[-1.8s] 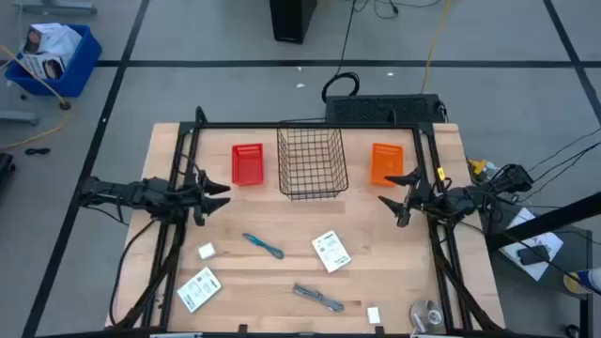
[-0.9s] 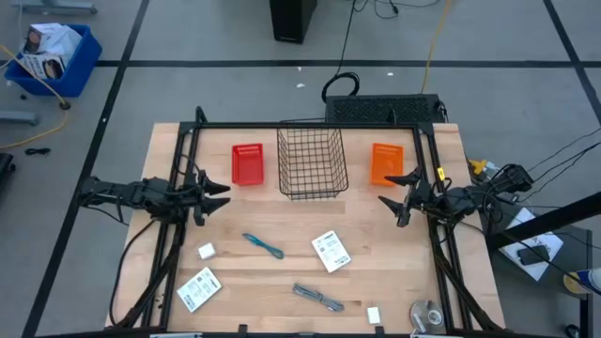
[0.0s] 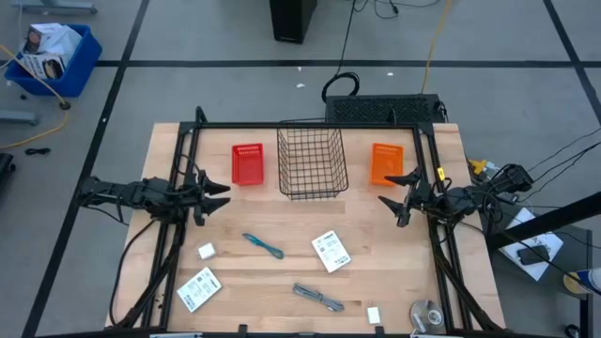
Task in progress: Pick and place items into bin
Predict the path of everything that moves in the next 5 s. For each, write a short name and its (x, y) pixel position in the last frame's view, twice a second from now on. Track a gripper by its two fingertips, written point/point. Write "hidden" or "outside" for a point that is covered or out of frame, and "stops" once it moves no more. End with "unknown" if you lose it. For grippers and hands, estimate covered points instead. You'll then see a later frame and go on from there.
robot's left gripper: (232, 190)/(232, 200) (232, 190)/(231, 200) (232, 190)/(231, 200) (231, 187)/(230, 197) (202, 157)/(192, 162) (217, 162)/(207, 161) (257, 201)/(255, 199) (280, 236)/(284, 238) (305, 254)/(311, 260) (312, 260)/(319, 268) (310, 248)/(317, 255)
robot's right gripper: (378, 198)/(383, 180) (378, 198)/(383, 180) (384, 198)/(380, 190) (396, 177)/(388, 175) (410, 161)/(398, 163) (390, 177)/(383, 178) (359, 217)/(359, 217) (353, 248)/(359, 246) (352, 257)/(363, 254) (349, 255)/(359, 252) (351, 251)/(362, 247)

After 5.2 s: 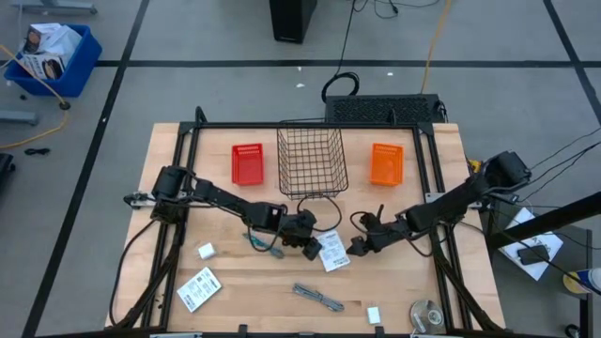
robot's left gripper: (310, 245)/(318, 251) (309, 253)/(316, 260) (313, 256)/(319, 263) (312, 256)/(319, 263) (312, 256)/(319, 263) (319, 250)/(325, 256) (319, 248)/(326, 255) (317, 255)/(323, 262) (308, 266)/(313, 272) (302, 249)/(303, 249) (297, 230)/(297, 231)
robot's right gripper: (345, 253)/(356, 250) (338, 252)/(349, 250) (333, 250)/(343, 249) (327, 250)/(334, 249) (324, 245)/(330, 244) (324, 248)/(328, 248) stops

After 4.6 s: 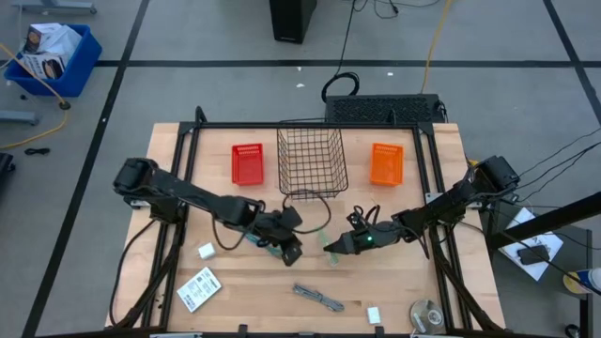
white and green labelled box: (328, 247) (328, 247) (328, 247) (328, 247) (328, 247) (328, 247) (328, 247) (325, 247) (334, 237) (364, 203) (384, 171)
robot's left gripper: (301, 243)/(302, 244) (297, 230)/(297, 231) (297, 229)/(297, 230) (295, 229)/(296, 230) (296, 219)/(297, 220) (295, 213)/(295, 214) stops
robot's right gripper: (324, 249)/(328, 249) (324, 249)/(328, 249) (320, 249)/(321, 249) (313, 251)/(319, 246) (326, 244)/(334, 239) (326, 247)/(334, 241) (322, 252)/(330, 246) (324, 249)/(327, 246) (332, 241)/(333, 240) (370, 200)/(371, 199) (391, 168)/(393, 168)

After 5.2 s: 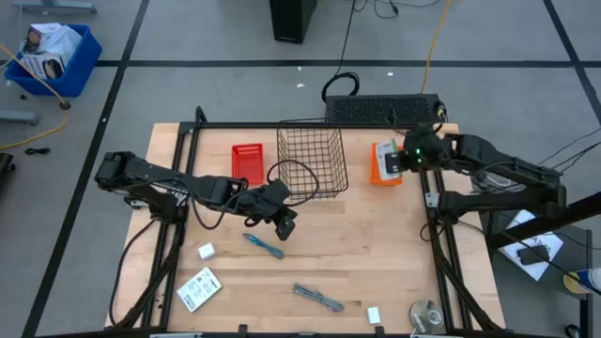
robot's right gripper: (392, 159)/(393, 159) (388, 162)/(389, 162) (388, 157)/(390, 157) (389, 154)/(394, 156) (382, 152)/(387, 153) (376, 154)/(380, 158) (365, 176)/(366, 180) (372, 198)/(374, 199) (377, 236)/(378, 233) (356, 258)/(358, 255) (377, 304)/(384, 301)

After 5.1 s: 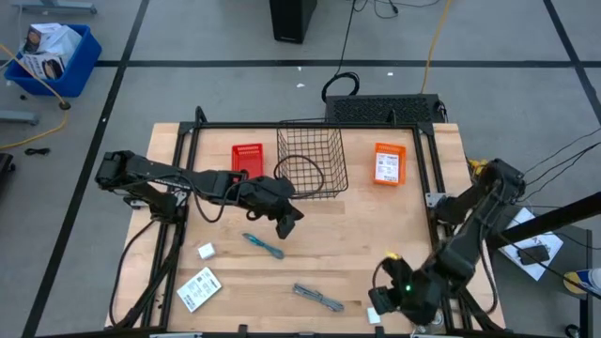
robot's right gripper: (378, 308)/(385, 306) (376, 324)/(384, 323) (363, 332)/(370, 332) (368, 319)/(385, 318) (366, 316)/(382, 313) (368, 317)/(384, 314) (366, 329)/(381, 326) (363, 319)/(373, 316) (355, 309)/(364, 306) (347, 282)/(355, 279) (326, 242)/(333, 239)

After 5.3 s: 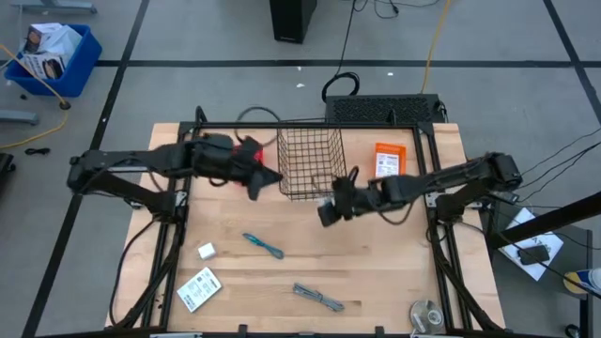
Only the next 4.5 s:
small white charger: (324, 205) (317, 165) (310, 149) (304, 163) (302, 175) (302, 181) (301, 186) (301, 188) stops
robot's left gripper: (284, 178)/(284, 178) (273, 171)/(273, 171) (273, 167)/(274, 168) (273, 167)/(273, 168) (273, 167)/(273, 168) (273, 167)/(273, 168) (273, 168)/(273, 169) (273, 168)/(273, 169) (273, 169)/(273, 169) (273, 179)/(273, 179)
robot's right gripper: (319, 214)/(326, 212) (310, 172)/(316, 170) (305, 155)/(310, 152) (303, 172)/(308, 167) (309, 181)/(315, 175) (305, 186)/(309, 180) (301, 186)/(306, 179) (296, 178)/(305, 171) (288, 153)/(291, 150) (282, 181)/(285, 176)

